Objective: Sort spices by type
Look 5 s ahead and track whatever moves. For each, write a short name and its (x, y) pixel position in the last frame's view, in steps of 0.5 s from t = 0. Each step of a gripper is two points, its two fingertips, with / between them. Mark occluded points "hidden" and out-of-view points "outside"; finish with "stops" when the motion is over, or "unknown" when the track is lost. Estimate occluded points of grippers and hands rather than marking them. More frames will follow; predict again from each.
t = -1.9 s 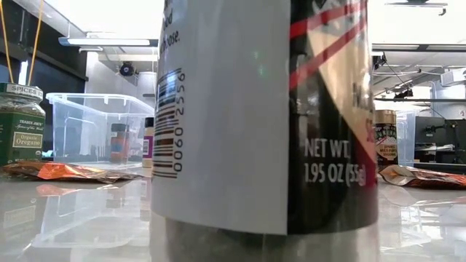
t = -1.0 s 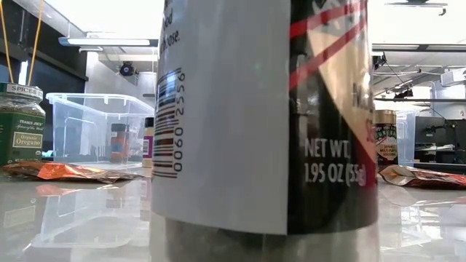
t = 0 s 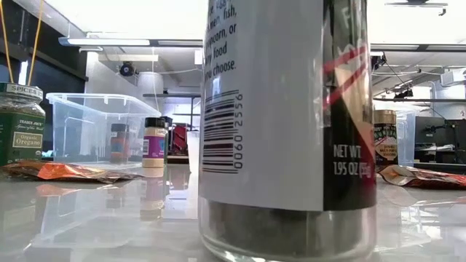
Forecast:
robot's left gripper: (316, 7)/outside (339, 45)/outside outside outside outside outside outside outside outside outside outside

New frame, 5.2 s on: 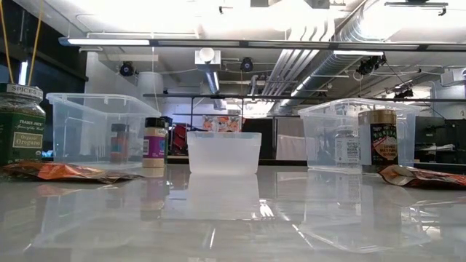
furikake seasoning jar with gold lid: (378, 142) (378, 142) (378, 142) (378, 142) (378, 142) (378, 142) (375, 142) (372, 142) (367, 141) (366, 126) (283, 61)
robot's right gripper: outside (356, 31)/(374, 41) (368, 91)/(388, 95) (353, 80)/(371, 86) (345, 85)/(381, 97) (357, 99)/(398, 101) (345, 112)/(383, 113) (355, 127)/(394, 125) (340, 139)/(378, 143) (350, 133)/(377, 136) (276, 17)/(291, 42)

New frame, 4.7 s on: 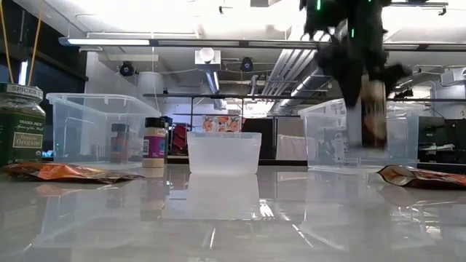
furikake seasoning jar with gold lid: (366, 116) (228, 24) hidden hidden hidden (218, 13) (227, 12) (202, 5) hidden hidden (198, 1)
robot's left gripper: outside outside outside outside outside outside outside outside outside outside (98, 6)/outside
robot's right gripper: (350, 107)/(374, 113) outside/(240, 8) outside outside outside outside outside outside outside outside outside

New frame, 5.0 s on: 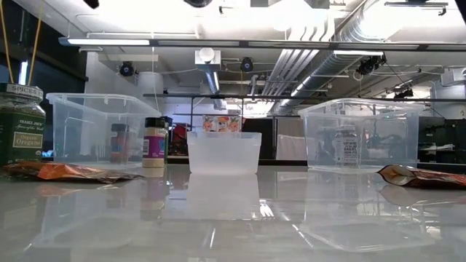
robot's left gripper: (98, 6)/outside outside outside outside outside outside outside outside outside outside outside

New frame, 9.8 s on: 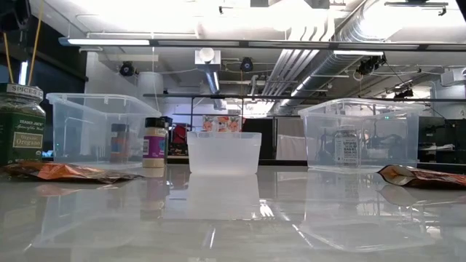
green oregano jar: (19, 131) (19, 131) (19, 131) (19, 131) (19, 131) (19, 131) (19, 131) (30, 119) (57, 90) (84, 60) (128, 23)
orange foil pouch: (70, 172) (70, 172) (70, 172) (70, 172) (70, 172) (70, 172) (70, 172) (75, 172) (87, 173) (99, 174) (104, 174)
robot's left gripper: outside outside (65, 23)/outside (82, 26)/outside (66, 55)/outside (55, 91)/outside (64, 111)/(5, 98) (54, 128)/outside (38, 133)/outside (63, 99)/(34, 92) outside

